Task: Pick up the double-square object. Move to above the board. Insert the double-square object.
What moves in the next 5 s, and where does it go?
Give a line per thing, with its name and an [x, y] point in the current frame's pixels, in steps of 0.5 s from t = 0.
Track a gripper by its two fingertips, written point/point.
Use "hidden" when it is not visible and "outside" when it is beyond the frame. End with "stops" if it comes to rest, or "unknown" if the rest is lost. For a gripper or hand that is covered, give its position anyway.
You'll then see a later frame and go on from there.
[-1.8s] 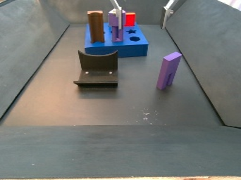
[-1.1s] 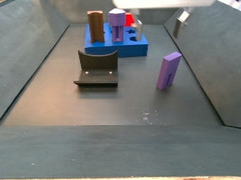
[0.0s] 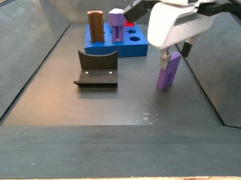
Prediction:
purple double-square block: [169, 71] [169, 71] [170, 70] [171, 69] [174, 66] [180, 60] [192, 45] [204, 27] [213, 12] [216, 4] hidden
gripper: [165, 67]/[182, 57] [164, 70]/[182, 60] [166, 71]/[177, 64] [169, 69]/[177, 64] [169, 69]/[177, 64] [176, 63]/[183, 57] [190, 46]/[198, 41] [205, 27]/[212, 21] [217, 2]/outside outside outside

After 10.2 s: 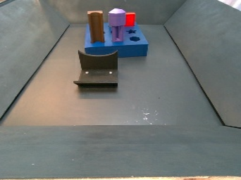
purple double-square block: hidden hidden hidden hidden [103, 2] [95, 5] [92, 13] [96, 18] [98, 19] [98, 23] [97, 26]
gripper: outside outside outside outside outside outside [86, 13]/[96, 13] [90, 16]/[100, 16] [94, 16]/[103, 16] [92, 20]/[102, 20] [92, 29]/[101, 28]

